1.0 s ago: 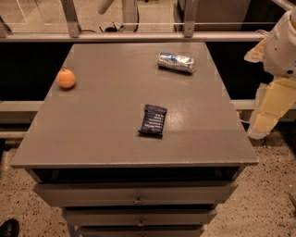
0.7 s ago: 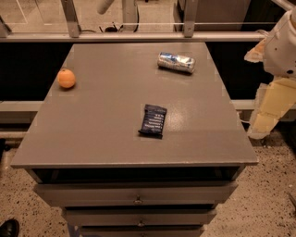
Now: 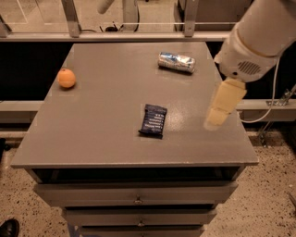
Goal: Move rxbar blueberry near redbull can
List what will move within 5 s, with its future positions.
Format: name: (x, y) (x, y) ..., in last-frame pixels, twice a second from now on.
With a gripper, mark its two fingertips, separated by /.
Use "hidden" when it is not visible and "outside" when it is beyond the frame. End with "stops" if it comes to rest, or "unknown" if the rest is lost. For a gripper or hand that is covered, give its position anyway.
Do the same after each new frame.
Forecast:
dark blue rxbar blueberry bar: (153, 121) (153, 121) (153, 121) (153, 121) (153, 121) (153, 121) (153, 122) (157, 120) (157, 116) (163, 106) (169, 96)
robot gripper: (209, 127)/(215, 60) (183, 127)/(198, 68) (158, 126)/(181, 75) (135, 127)/(171, 86) (126, 128)/(177, 100) (125, 128)/(178, 111) (132, 124)/(168, 113) (145, 115)/(163, 109) (151, 104)/(159, 100) (156, 94)/(164, 90) (162, 85)/(170, 81)

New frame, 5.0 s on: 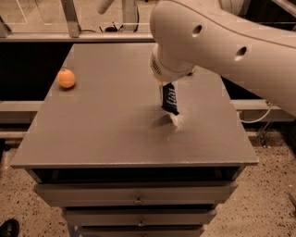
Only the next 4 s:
dark blue rxbar blueberry bar: (169, 96) (182, 85) (186, 83) (188, 84) stops
robot gripper: (162, 85)/(170, 81) (174, 76)/(182, 72) (178, 75)/(186, 71) (178, 78)/(189, 72) (174, 80)/(193, 72) (171, 82)/(197, 71) (174, 81)/(200, 68) (180, 80)/(201, 65) (186, 78)/(202, 62)

